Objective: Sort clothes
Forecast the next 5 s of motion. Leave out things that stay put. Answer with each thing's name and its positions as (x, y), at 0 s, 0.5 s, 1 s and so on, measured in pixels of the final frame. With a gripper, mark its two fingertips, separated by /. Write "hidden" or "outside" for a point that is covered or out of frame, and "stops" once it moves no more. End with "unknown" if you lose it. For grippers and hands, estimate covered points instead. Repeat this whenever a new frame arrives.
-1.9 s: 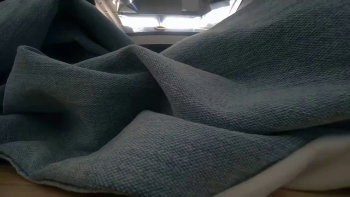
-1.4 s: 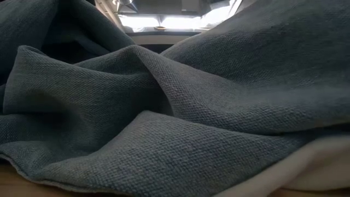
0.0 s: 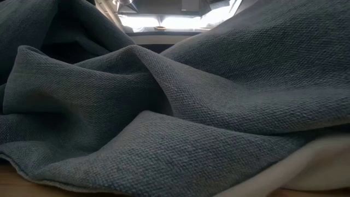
teal sock: hidden (242, 6) (217, 10) (215, 23) hidden hidden hidden hidden hidden hidden hidden
right gripper: outside outside outside (221, 18)/(227, 20) (219, 24)/(231, 26) outside outside outside outside outside outside

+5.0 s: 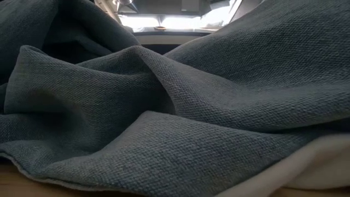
teal sock: hidden hidden hidden hidden hidden hidden hidden hidden (190, 16) (194, 24) (197, 31)
right gripper: outside outside outside outside outside (242, 36)/(249, 37) outside outside outside outside (197, 28)/(201, 31)

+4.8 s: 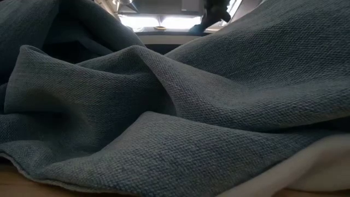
light gray garment: hidden hidden hidden hidden hidden hidden hidden hidden hidden (237, 11) (218, 9)

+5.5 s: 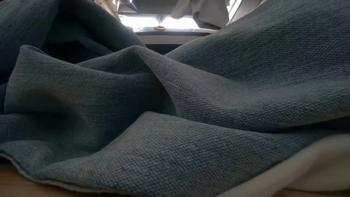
blue denim jeans: (176, 96) (176, 96) (176, 96) (176, 96) (176, 96) (176, 96) (176, 95) (162, 79) (150, 65) (145, 59) (149, 70)
light gray garment: (203, 10) (203, 16) (205, 28) hidden hidden hidden hidden hidden hidden hidden hidden
pink garment: hidden hidden hidden hidden hidden hidden hidden (293, 128) (297, 129) (305, 131) (305, 131)
cream garment: (252, 161) (252, 161) (252, 161) (252, 161) (252, 161) (252, 161) (252, 161) (237, 157) (225, 149) (221, 141) (221, 142)
navy plaid garment: hidden hidden hidden hidden hidden hidden hidden (36, 129) (41, 123) (50, 114) (50, 115)
right gripper: outside outside (206, 15)/(210, 18) outside outside outside outside outside outside (200, 11)/(207, 15) (203, 20)/(213, 28)

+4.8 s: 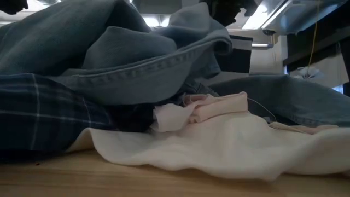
blue denim jeans: (147, 65) (153, 78) stops
pink garment: (305, 131) (305, 131) (305, 131) (305, 131) (305, 131) (301, 122) (288, 85) (258, 42) (218, 20) (201, 16) hidden
right gripper: (203, 20)/(213, 28) outside outside (322, 112)/(349, 107) (316, 126)/(334, 123) (306, 112)/(317, 113) outside outside outside outside outside

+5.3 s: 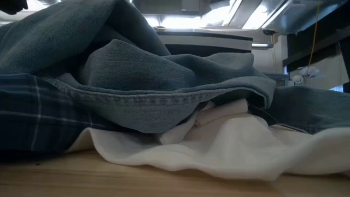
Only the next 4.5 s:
blue denim jeans: (153, 78) (153, 78) (153, 78) (158, 77) (170, 75) (175, 77) (178, 83) (179, 84) (181, 84) (183, 84)
cream garment: (221, 143) (221, 143) (221, 143) (231, 138) (250, 129) (252, 130) (253, 131) (254, 131) (256, 131) (259, 131)
navy plaid garment: (50, 115) (50, 115) (50, 115) (58, 113) (72, 108) (75, 107) (75, 107) (77, 107) (80, 107) (83, 107)
right gripper: outside outside (216, 56)/(240, 70) (201, 55)/(217, 72) (208, 58)/(215, 72) (204, 36)/(216, 45) (192, 55)/(211, 63) (188, 69)/(206, 79) (192, 55)/(208, 62) (195, 41)/(210, 45)

